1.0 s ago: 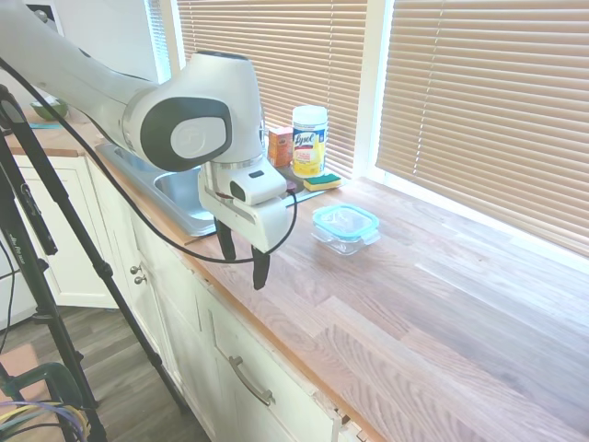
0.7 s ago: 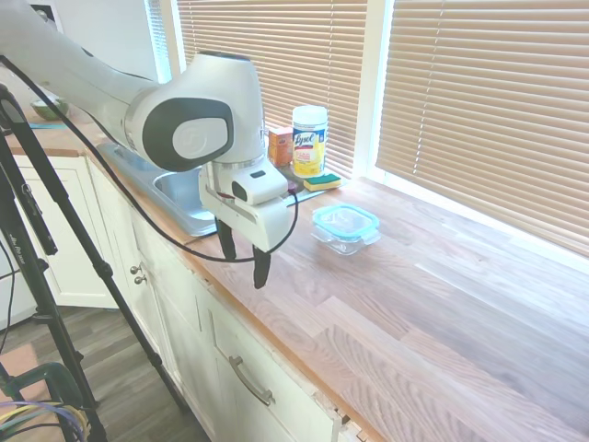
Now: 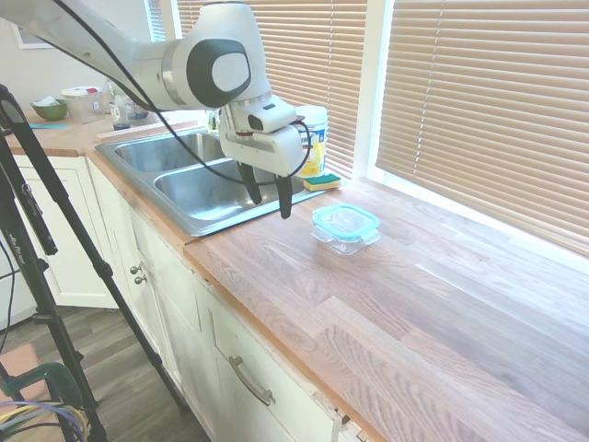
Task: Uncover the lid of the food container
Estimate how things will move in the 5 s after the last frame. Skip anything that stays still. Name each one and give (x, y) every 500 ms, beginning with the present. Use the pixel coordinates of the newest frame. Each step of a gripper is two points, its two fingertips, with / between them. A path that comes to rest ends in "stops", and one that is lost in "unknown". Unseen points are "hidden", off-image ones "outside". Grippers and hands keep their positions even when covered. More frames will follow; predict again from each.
clear container lid with blue rim: (345, 221) (345, 221) (345, 221) (345, 221) (345, 221) (345, 221) (346, 221) (348, 221) (350, 221) (351, 218) (364, 209)
gripper: (288, 206)/(263, 196) (297, 182)/(277, 183) (321, 189)/(305, 199) (330, 193)/(315, 209) (331, 196)/(316, 216) (325, 198)/(310, 218) (323, 205)/(312, 220) (325, 206)/(320, 213) (324, 208)/(324, 208) (329, 201)/(329, 201) (350, 180)/(350, 180)

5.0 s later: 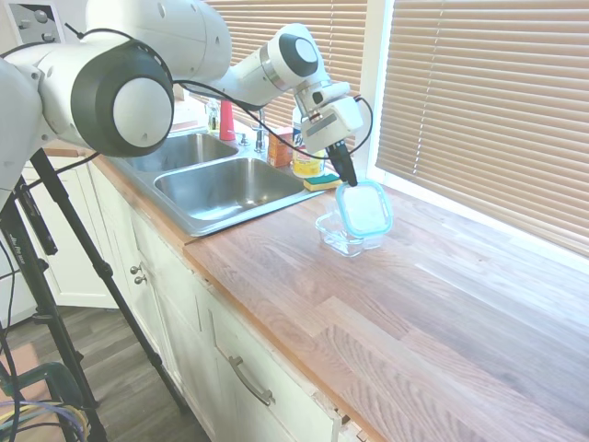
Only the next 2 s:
clear container lid with blue rim: (364, 209) (375, 213) (377, 235) (376, 256) (373, 275)
gripper: (350, 180)/(350, 180) (372, 183)/(372, 183) (379, 216)/(379, 216) (382, 269)/(382, 269) (381, 288)/(381, 288)

